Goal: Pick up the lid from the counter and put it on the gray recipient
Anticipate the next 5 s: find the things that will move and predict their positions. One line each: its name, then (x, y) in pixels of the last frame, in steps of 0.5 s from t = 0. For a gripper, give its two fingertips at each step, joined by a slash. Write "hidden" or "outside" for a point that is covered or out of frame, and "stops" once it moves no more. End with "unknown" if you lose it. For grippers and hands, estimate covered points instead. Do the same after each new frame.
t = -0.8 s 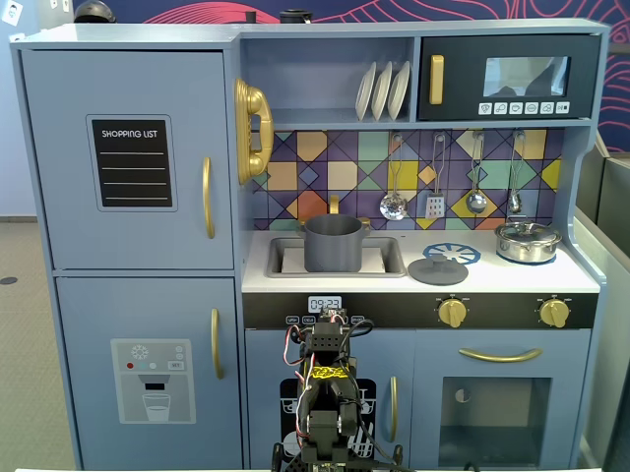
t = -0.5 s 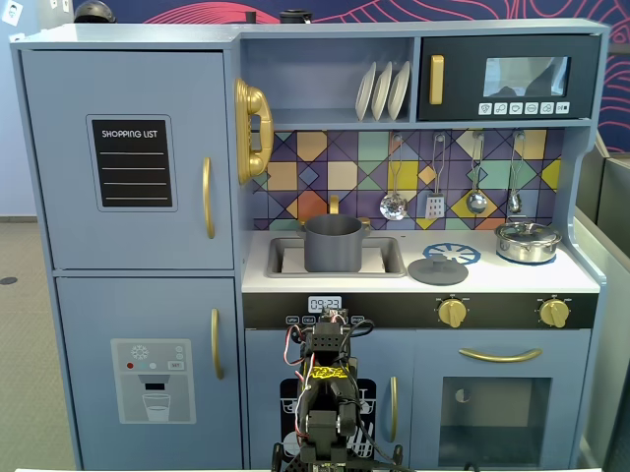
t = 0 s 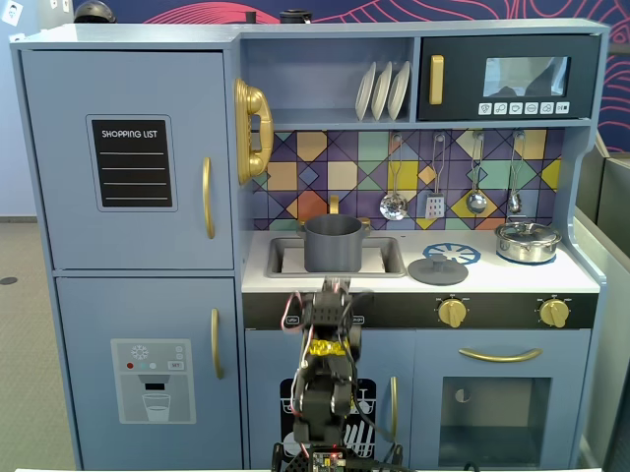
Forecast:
gray round lid: (438, 270) (438, 270) (438, 270) (438, 270) (438, 270) (441, 270) (444, 264) (410, 232) (372, 216) (350, 220) (335, 222)
black robot gripper: (333, 332)/(343, 332) (380, 269)/(400, 266) (410, 270)/(432, 266) (426, 267)/(448, 263) (432, 265)/(452, 262) (436, 263)/(450, 261) (438, 256)/(449, 254) (404, 225)/(416, 224) (367, 209)/(379, 209) (344, 212)/(356, 212) (329, 213)/(341, 213)

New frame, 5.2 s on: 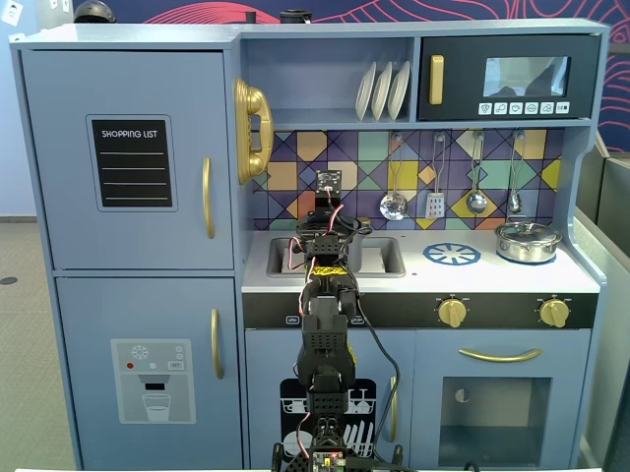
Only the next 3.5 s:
black robot gripper: (326, 213)/(338, 213) (327, 214)/(339, 214) (324, 214)/(345, 214) (325, 215)/(349, 215) (320, 240)/(342, 240) (329, 332)/(339, 332) (331, 361)/(339, 361) (331, 361)/(339, 361)

